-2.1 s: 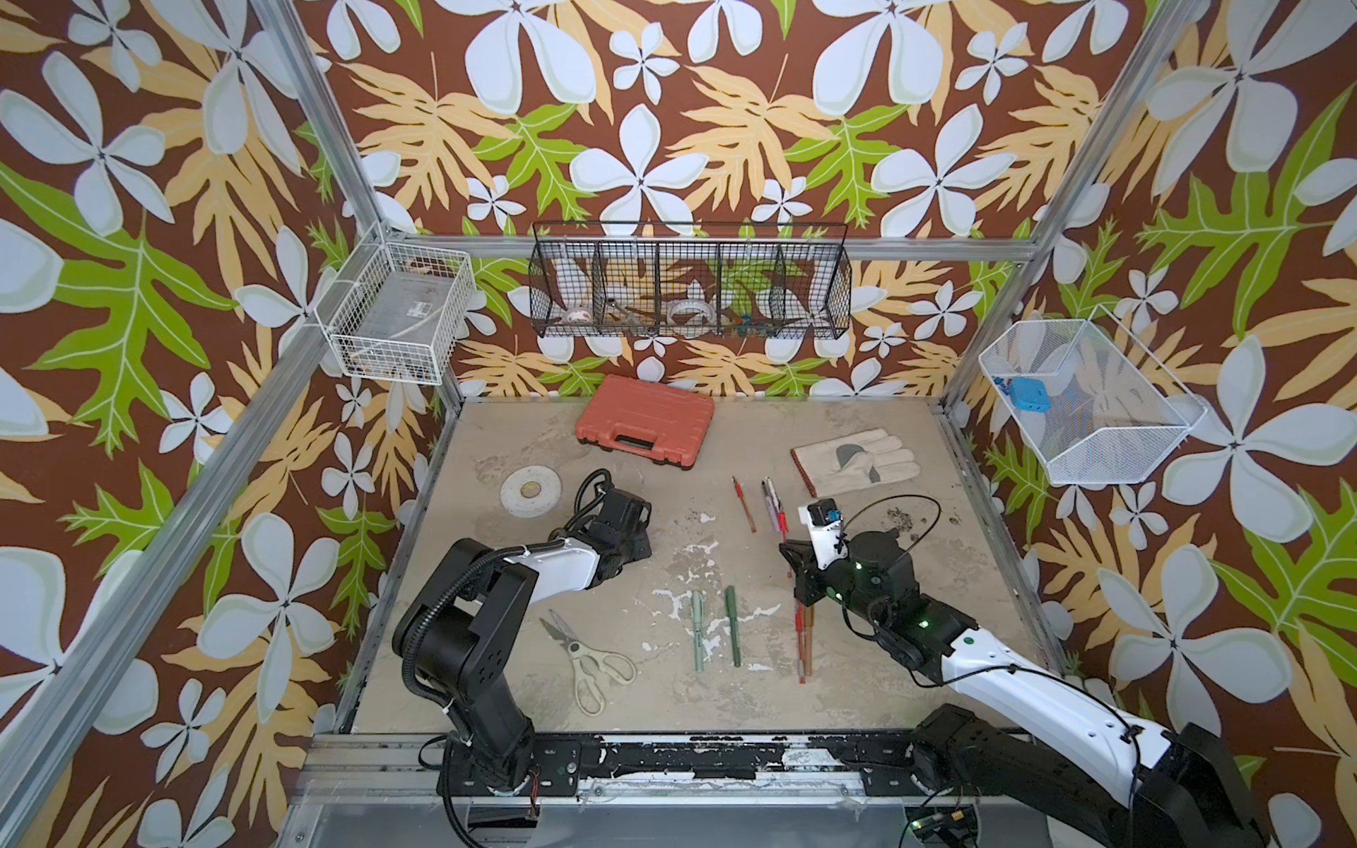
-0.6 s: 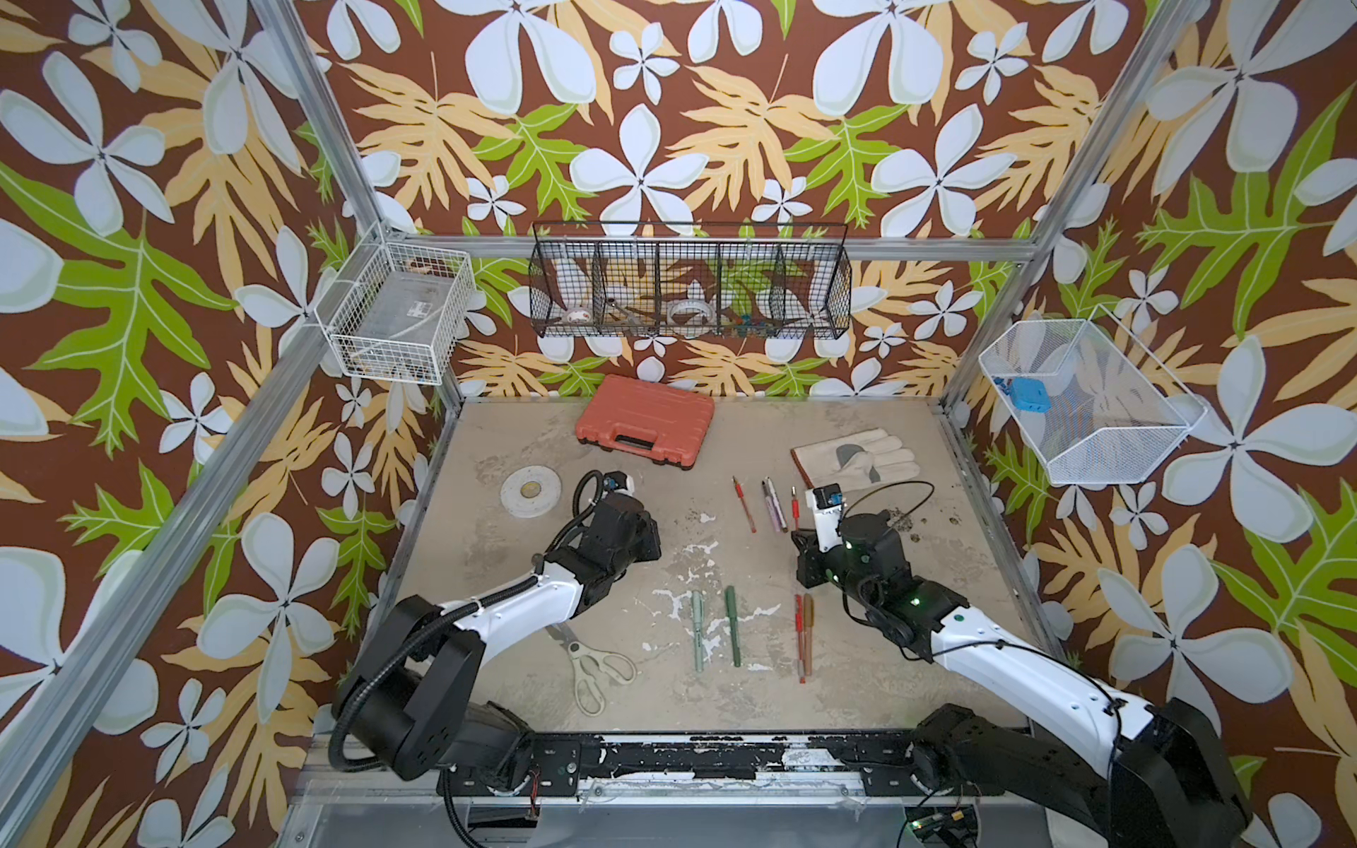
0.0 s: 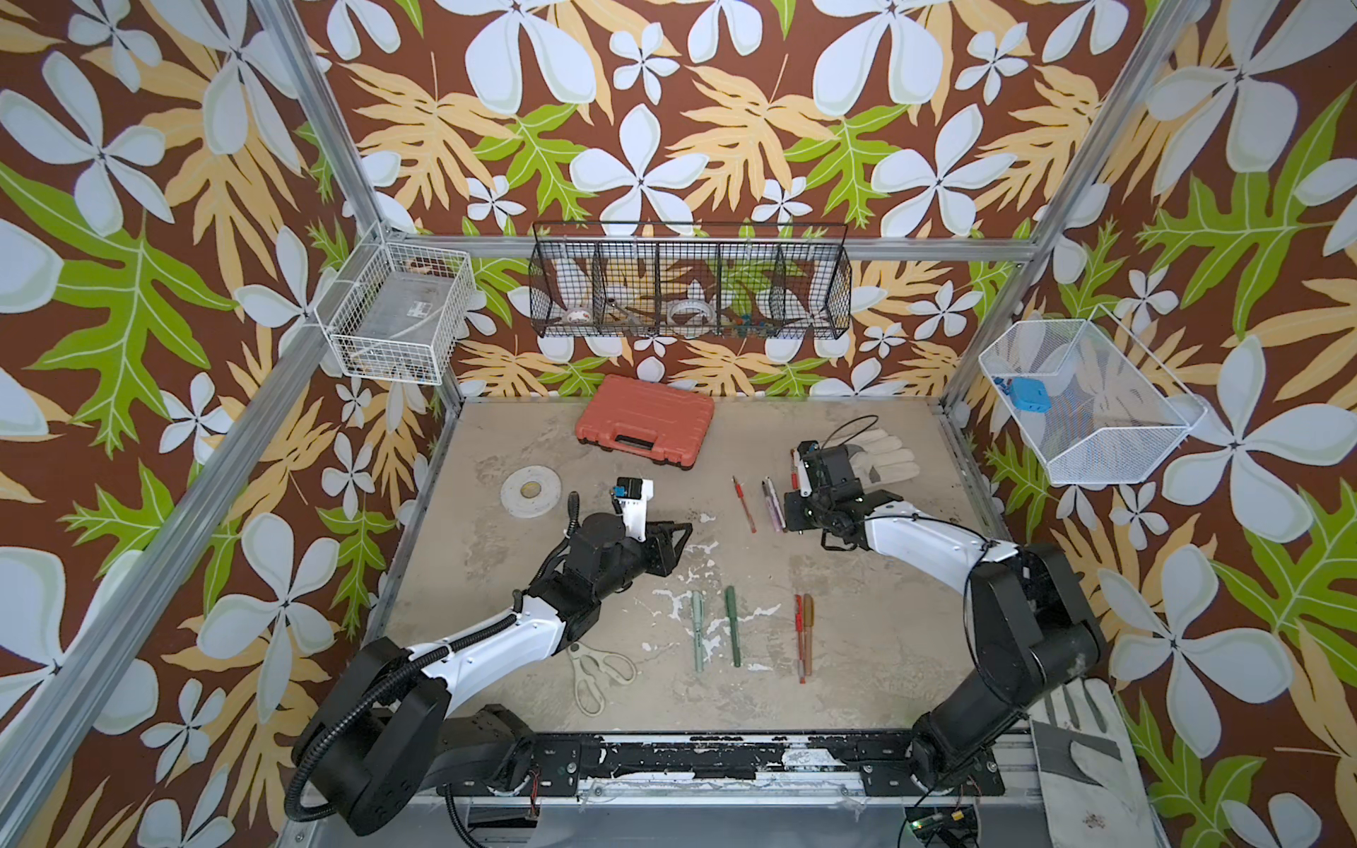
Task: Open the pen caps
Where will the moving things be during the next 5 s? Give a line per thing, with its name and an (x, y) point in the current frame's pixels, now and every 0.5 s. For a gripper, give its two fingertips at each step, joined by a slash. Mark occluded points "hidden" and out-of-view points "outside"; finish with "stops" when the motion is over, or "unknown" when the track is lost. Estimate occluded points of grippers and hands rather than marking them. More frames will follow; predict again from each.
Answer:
robot's left gripper: (675, 526)/(692, 528) (692, 530)/(709, 535) (695, 532)/(711, 537) (708, 537)/(726, 540) (704, 590)/(722, 592) (716, 599)/(732, 605) (713, 596)/(729, 604) (710, 588)/(727, 594) (699, 590)/(717, 594) stops
robot's right gripper: (795, 505)/(795, 505) (788, 505)/(792, 504) (786, 507)/(794, 506) (792, 530)/(810, 528) (797, 614)/(815, 613) (806, 622)/(822, 622) (813, 604)/(831, 603) (806, 620)/(823, 619) (810, 646)/(824, 645) (803, 648)/(816, 647) (806, 639)/(813, 638)

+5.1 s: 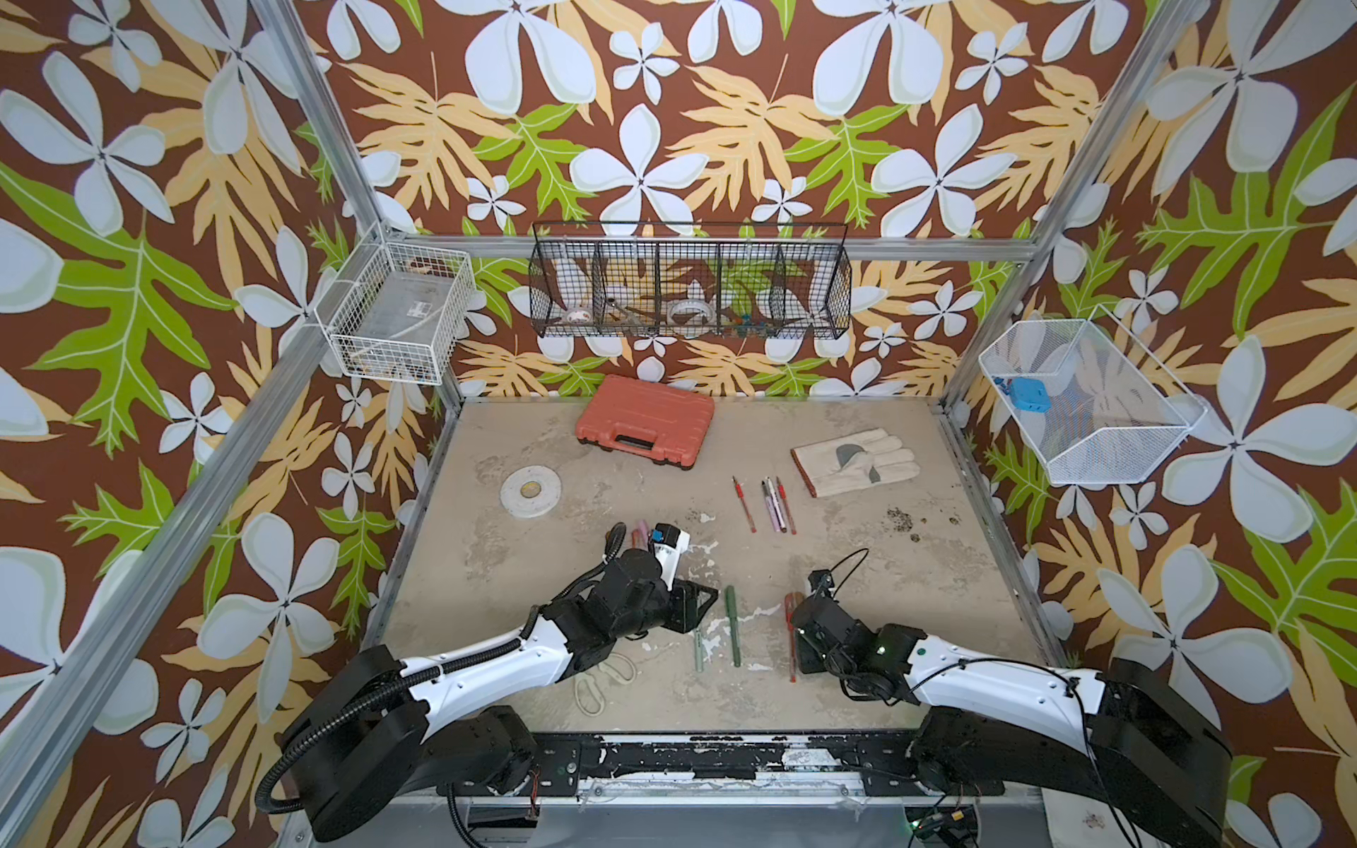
brown pen: (799, 632) (784, 570) (767, 555) (748, 572) (729, 589) (725, 594) (725, 596) stops
brown pen cap: (799, 606) (780, 546) (760, 532) (739, 550) (719, 568) (715, 570) (712, 572) (712, 575) (714, 575) (715, 577) (704, 580)
robot's left gripper: (699, 591)/(718, 596) (705, 547)/(724, 548) (682, 534)/(698, 541) (689, 540)/(702, 553) (709, 552)/(717, 567) (713, 556)/(721, 569) (723, 564)/(725, 567) (726, 572)/(727, 577) (730, 576)/(731, 582) (729, 574)/(731, 580) (714, 576)/(716, 581)
robot's right gripper: (807, 637)/(812, 637) (789, 579)/(791, 579) (758, 569)/(759, 568) (740, 589)/(741, 588) (732, 596)/(732, 595) (725, 599)/(726, 598) (723, 606)/(732, 584) (721, 611)/(727, 594) (719, 611)/(719, 610) stops

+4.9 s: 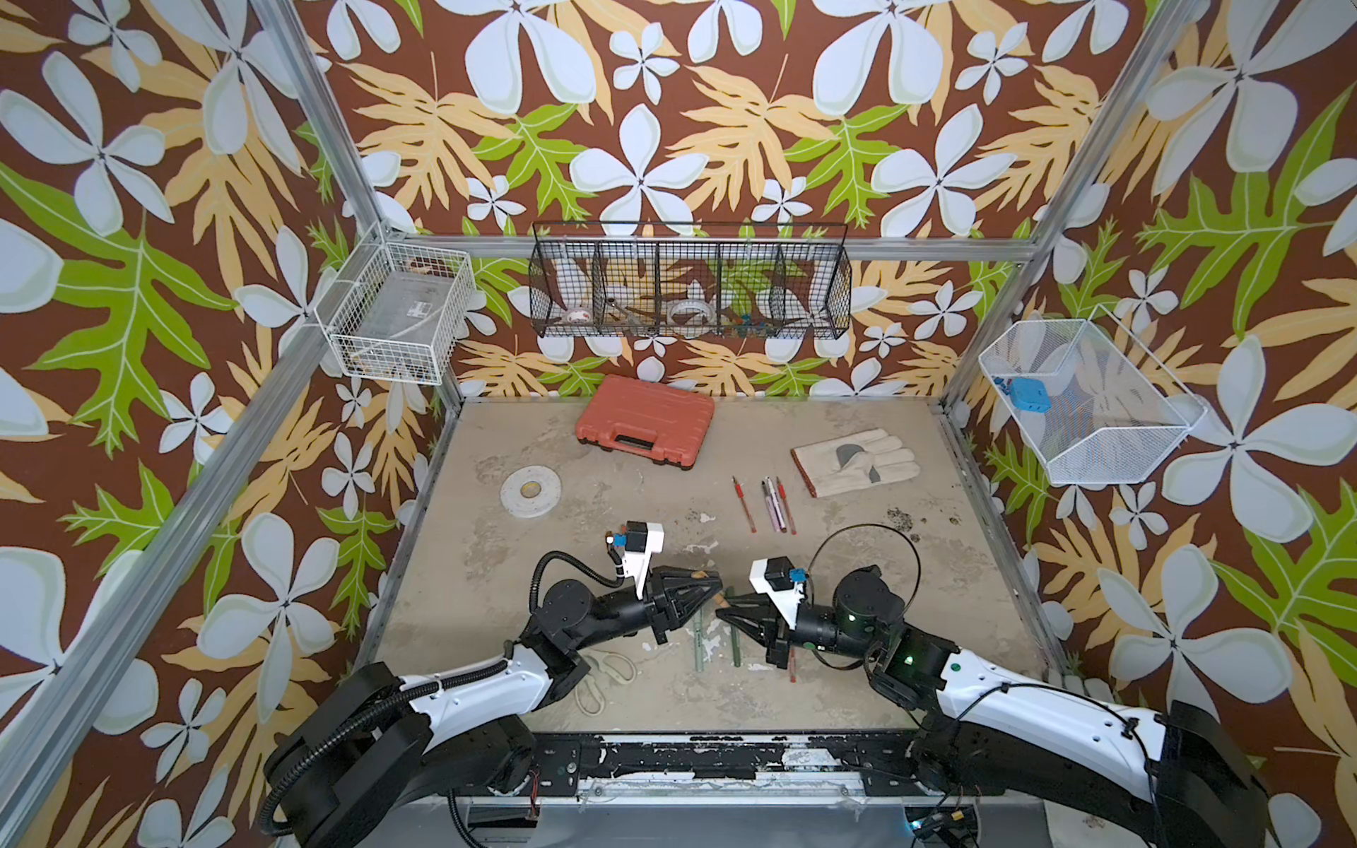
brown pen: (721, 604) (715, 602) (707, 597) (701, 594) (697, 594) (693, 594) (689, 594) stops
brown pen cap: (706, 581) (698, 579) (692, 574) (688, 570) (683, 570) (678, 570) (674, 570) (669, 571) stops
robot's left gripper: (716, 576)/(718, 580) (709, 573)/(711, 577) (703, 566)/(706, 570) (698, 564)/(701, 567) (692, 563)/(694, 565) (687, 562)/(689, 564) (679, 561)/(682, 563) (676, 560)/(678, 562) stops
robot's right gripper: (718, 611)/(719, 608) (713, 608)/(714, 606) (703, 605)/(703, 603) (700, 604)/(701, 602) (694, 603)/(695, 601) (690, 603)/(691, 600) stops

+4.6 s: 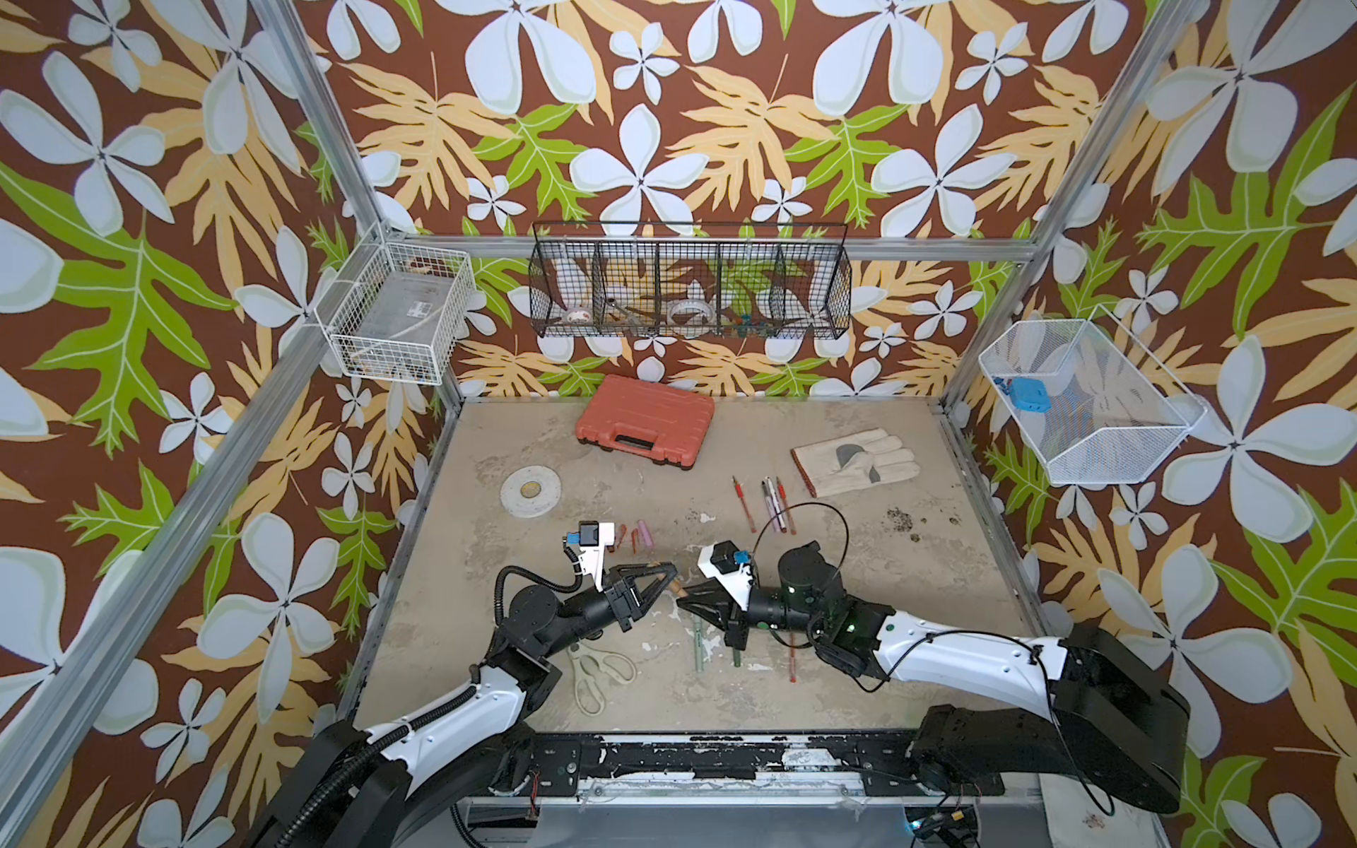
brown pen: (681, 598) (684, 599) (698, 599) (720, 597) (753, 585) (762, 574) (772, 562) (774, 560) (774, 560) (776, 558) (789, 540)
brown pen cap: (664, 572) (659, 571) (650, 558) (637, 536) (625, 524) hidden hidden hidden hidden hidden hidden
robot's left gripper: (670, 563)/(672, 566) (668, 565)/(670, 567) (644, 533)/(646, 535) (638, 519)/(642, 520) (629, 523)/(633, 521) (628, 530)/(634, 528) (625, 536)/(631, 534) (626, 545)/(632, 543) (627, 547)/(633, 545) (622, 543)/(646, 537) (624, 537)/(669, 533)
robot's right gripper: (681, 606)/(682, 604) (682, 609)/(683, 606) (698, 643)/(699, 641) (710, 628)/(710, 626) (747, 588)/(748, 586) (759, 571)/(761, 570) (770, 565)/(772, 564) (772, 563)/(774, 562) (772, 566)/(774, 565) (773, 565)/(775, 564) (790, 545)/(792, 545)

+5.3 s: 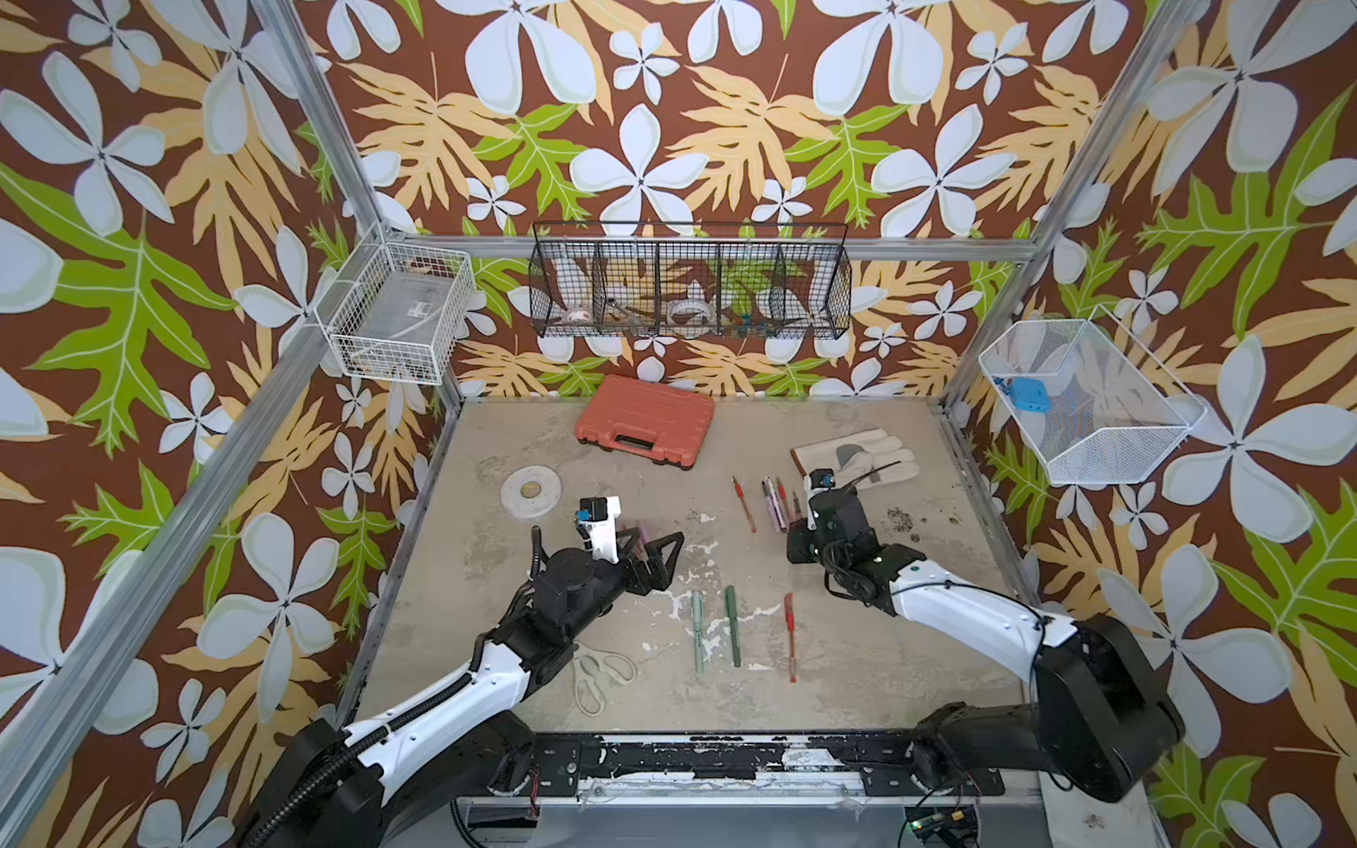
brown pen: (799, 519) (801, 479) (799, 507) stops
red pen with red cap: (791, 638) (791, 638) (791, 638) (791, 638) (791, 638) (791, 638) (791, 638) (791, 638) (791, 634) (775, 610) (740, 561)
robot's left gripper: (640, 531)/(681, 537) (652, 533)/(691, 540) (653, 532)/(691, 540) (656, 533)/(694, 542) (675, 538)/(707, 549) (674, 593)/(710, 597) (666, 612)/(701, 612) (668, 614)/(704, 614) (671, 611)/(707, 612) (681, 580)/(717, 576) (669, 537)/(692, 541)
robot's right gripper: (796, 526)/(798, 526) (802, 510)/(806, 510) (789, 505)/(801, 504) (783, 482)/(801, 482) (768, 529)/(792, 524) (758, 612)/(781, 604) (780, 641)/(798, 635) (792, 648)/(804, 645) (788, 646)/(795, 643) (783, 626)/(783, 626) (741, 569)/(741, 568)

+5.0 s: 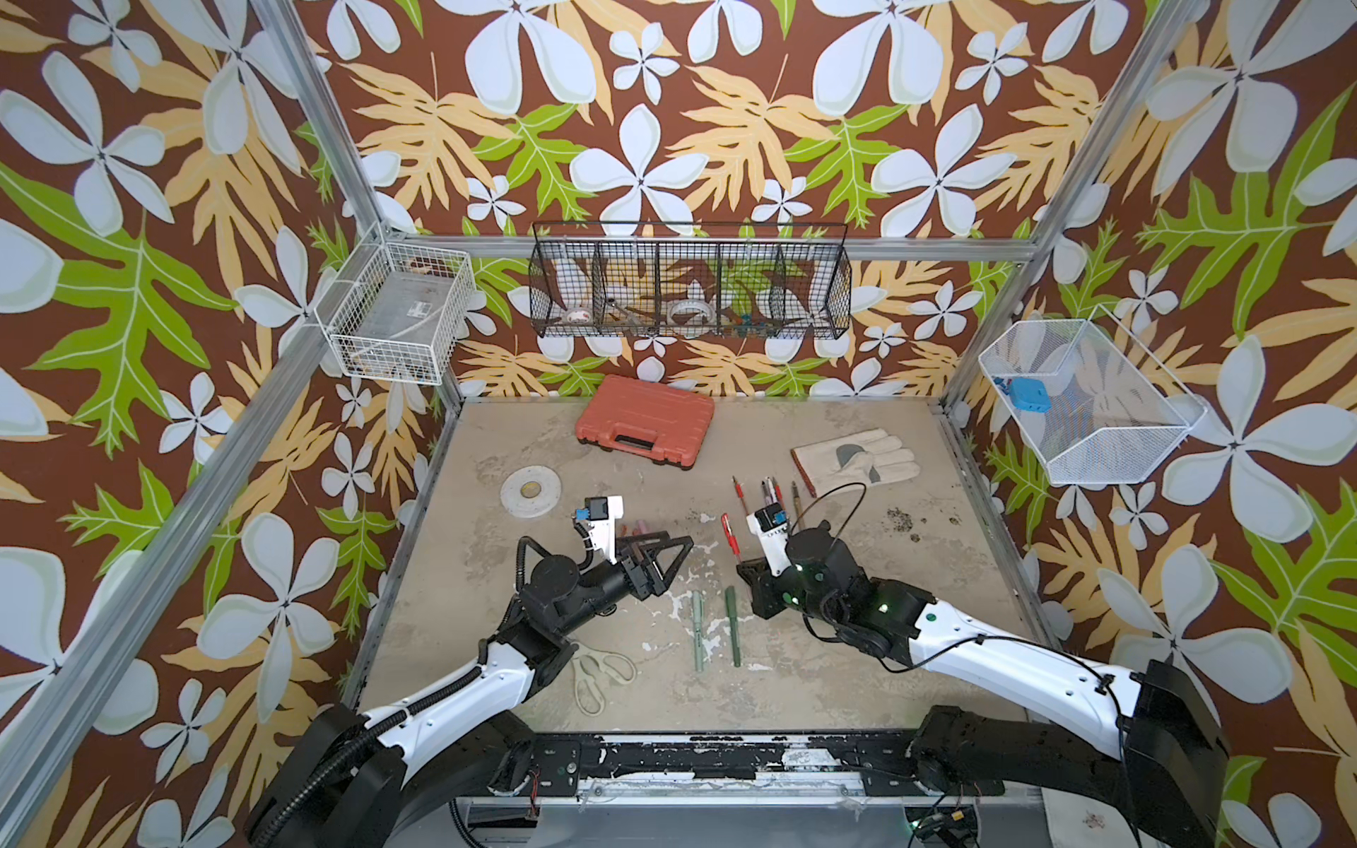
red pen with red cap: (738, 558) (723, 581) (712, 589) (710, 593) (709, 598) (710, 605) stops
robot's left gripper: (668, 535)/(690, 541) (686, 544)/(701, 561) (692, 550)/(700, 561) (697, 552)/(702, 557) (698, 553)/(700, 555) (704, 569)/(706, 573) (710, 579)/(711, 583) stops
robot's right gripper: (739, 568)/(740, 568) (724, 588)/(724, 587) (714, 598)/(715, 597) (707, 597)/(708, 597) (708, 603)/(718, 585) (705, 623)/(710, 605) (701, 621)/(705, 609) (700, 620)/(702, 614) (703, 613)/(704, 611) (702, 614)/(703, 612) (704, 621)/(709, 602)

